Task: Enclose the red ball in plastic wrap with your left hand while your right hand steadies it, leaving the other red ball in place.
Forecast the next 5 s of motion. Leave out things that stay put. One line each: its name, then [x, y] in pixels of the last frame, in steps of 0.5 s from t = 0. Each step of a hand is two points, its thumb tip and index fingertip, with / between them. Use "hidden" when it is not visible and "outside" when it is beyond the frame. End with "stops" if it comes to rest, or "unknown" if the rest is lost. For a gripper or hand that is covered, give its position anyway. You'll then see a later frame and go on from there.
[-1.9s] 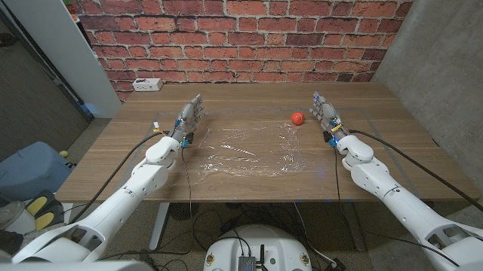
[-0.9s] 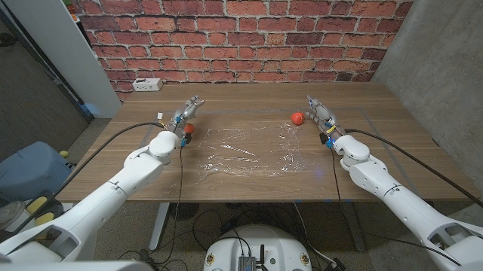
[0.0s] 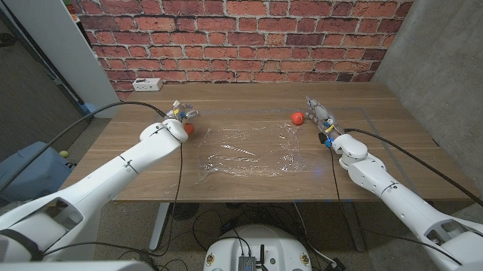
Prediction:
left robot hand: [198, 113]/[191, 105] [197, 119]/[191, 112] [195, 121]/[187, 115] [193, 123]/[184, 119] [190, 124]/[179, 121] [189, 125]/[173, 124] [188, 126]/[173, 125] [187, 126]/[173, 125] [189, 124]/[178, 123] [198, 113]/[195, 108] [209, 113]/[213, 107]

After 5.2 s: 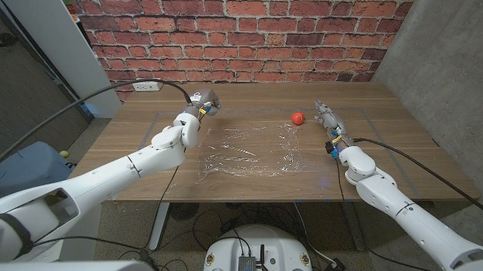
red strawberry-shaped ball: hidden hidden [239, 118] [248, 125] [253, 134] [253, 140] [252, 143] stops
left robot hand: [214, 113]/[220, 107] [229, 117]/[234, 113] [243, 123]/[247, 120] [254, 134]/[257, 131] [257, 142]/[261, 139] [256, 148]/[264, 142] [254, 146]/[263, 137] [250, 132]/[257, 121] [240, 123]/[240, 112] [226, 117]/[220, 113] [227, 114]/[205, 114]
right robot hand: [315, 117]/[317, 102] [320, 120]/[321, 104] [323, 122]/[324, 106] [326, 125]/[328, 108] [328, 127]/[329, 111] [329, 128]/[331, 112] [328, 128]/[330, 112] [326, 126]/[326, 110] [322, 124]/[321, 108] stops

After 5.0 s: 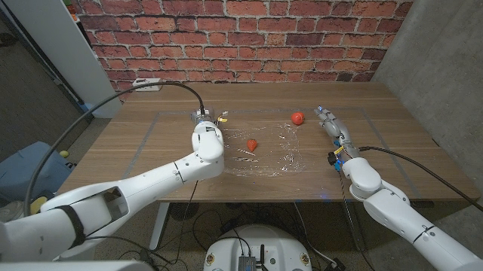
clear plastic wrap: [251, 151] [251, 151] [251, 151] [251, 151] [251, 151] [251, 151] [252, 151] [255, 150] [259, 149] [263, 148] [267, 148]
left robot hand: [227, 114]/[205, 114] [221, 116]/[199, 117] [216, 119]/[195, 121] [214, 123]/[196, 124] [212, 127]/[199, 127] [214, 131]/[212, 131] [225, 131]/[228, 130] [235, 125]/[239, 125] [245, 121]/[249, 121] [256, 117]/[260, 117] [265, 115]/[270, 116]
right robot hand: [319, 123]/[318, 108] [319, 123]/[318, 108] [319, 123]/[318, 108] [320, 123]/[319, 107] [320, 123]/[319, 107] [320, 123]/[319, 108] [321, 124]/[319, 109] [323, 127]/[320, 111] [325, 129]/[320, 115] [328, 132]/[321, 119] [332, 134]/[324, 122]

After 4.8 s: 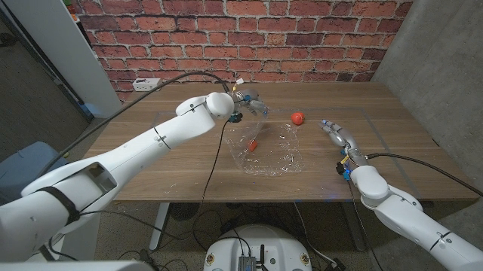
clear plastic wrap: [266, 148] [269, 148] [271, 148] [273, 148] stops
left robot hand: [263, 114]/[267, 115] [269, 117]/[274, 117] [278, 120]/[283, 121] [287, 124]/[291, 124] [295, 126]/[298, 122] [308, 127]/[308, 118] [307, 128]/[310, 119] [300, 126]/[305, 117] [290, 129]/[294, 122] [275, 136]/[281, 129] [265, 145]/[271, 137]
right robot hand: [330, 133]/[322, 121] [334, 136]/[327, 123] [338, 137]/[331, 124] [342, 137]/[335, 124] [344, 132]/[341, 120] [342, 120]/[347, 114] [341, 118]/[346, 111] [332, 121]/[334, 110] [320, 127]/[321, 114] [307, 135]/[308, 121] [300, 145]/[298, 130]

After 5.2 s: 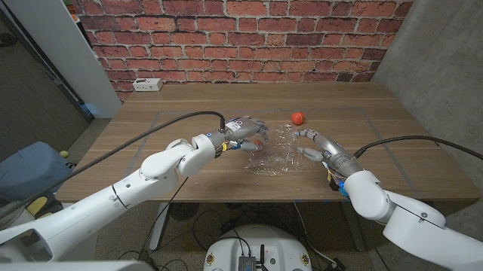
clear plastic wrap: [275, 150] [275, 150] [274, 150] [274, 150] [274, 150] [274, 150] [275, 149] [276, 148] [277, 146] [279, 144] [280, 141]
left robot hand: [261, 148]/[267, 139] [252, 154]/[262, 143] [248, 161]/[258, 148] [243, 165]/[253, 153] [243, 169]/[253, 158] [245, 171]/[255, 162] [248, 168]/[254, 162] [252, 160]/[258, 155] [256, 152]/[262, 147] [257, 140]/[263, 136] [258, 129]/[262, 125]
right robot hand: [297, 150]/[294, 133] [297, 160]/[290, 139] [293, 165]/[285, 149] [292, 168]/[284, 157] [293, 169]/[285, 159] [294, 168]/[285, 158] [294, 167]/[285, 156] [295, 159]/[290, 145] [296, 149]/[295, 132] [297, 142]/[302, 125] [299, 135]/[306, 119]

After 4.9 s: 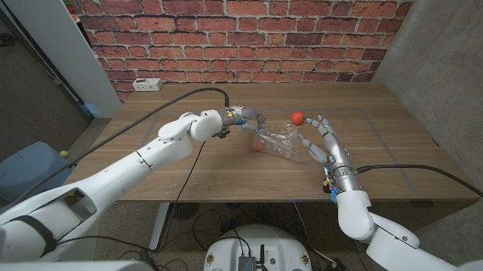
red strawberry-shaped ball: [258, 145] [258, 142] [260, 139] [261, 137] stops
clear plastic wrap: [280, 142] [279, 138] [278, 136] [278, 135] [278, 134] [278, 132] [278, 131] [278, 131] stops
left robot hand: [258, 130]/[263, 126] [259, 124]/[262, 120] [263, 122]/[266, 118] [267, 124]/[271, 118] [265, 123]/[274, 104] [265, 125]/[270, 103] [266, 126]/[269, 106] [266, 123]/[269, 107] [264, 112]/[269, 104] [266, 107]/[271, 104] [274, 111]/[278, 106]

